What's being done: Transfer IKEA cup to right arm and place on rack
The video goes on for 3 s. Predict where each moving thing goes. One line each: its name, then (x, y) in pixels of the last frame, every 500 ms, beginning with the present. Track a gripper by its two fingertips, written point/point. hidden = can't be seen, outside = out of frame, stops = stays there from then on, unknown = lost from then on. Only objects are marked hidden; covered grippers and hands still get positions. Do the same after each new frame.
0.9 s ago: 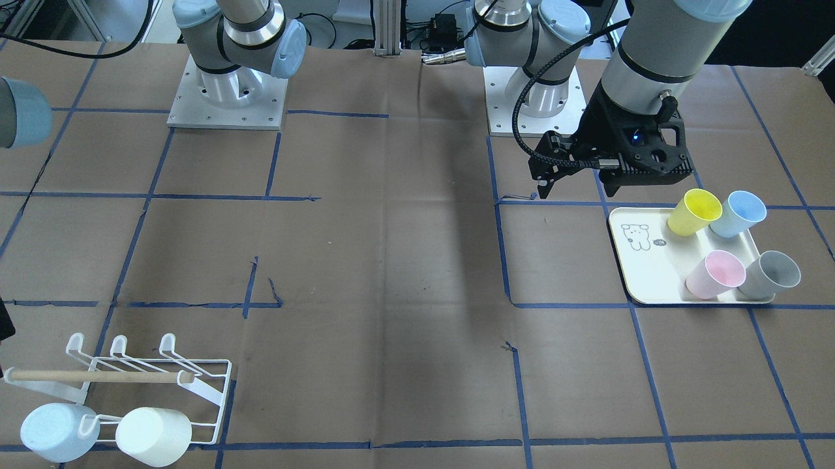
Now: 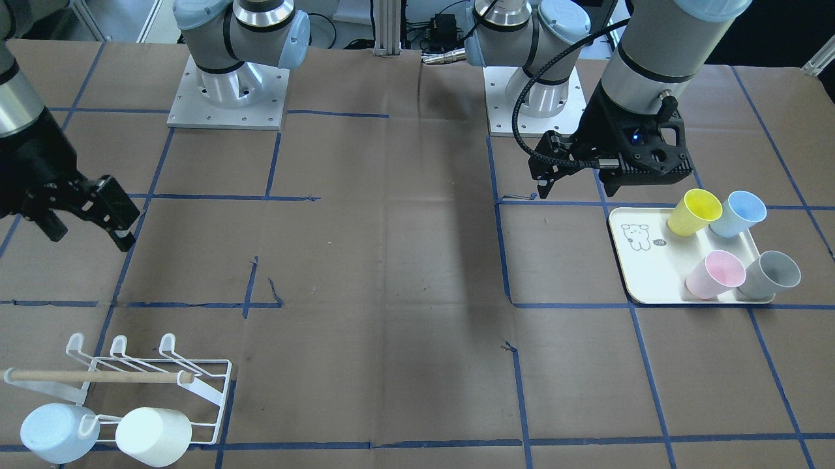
robot's right gripper: (129, 249)/(66, 240) (182, 191)/(118, 183) (223, 196)/(157, 191) (250, 196)/(182, 195) stops

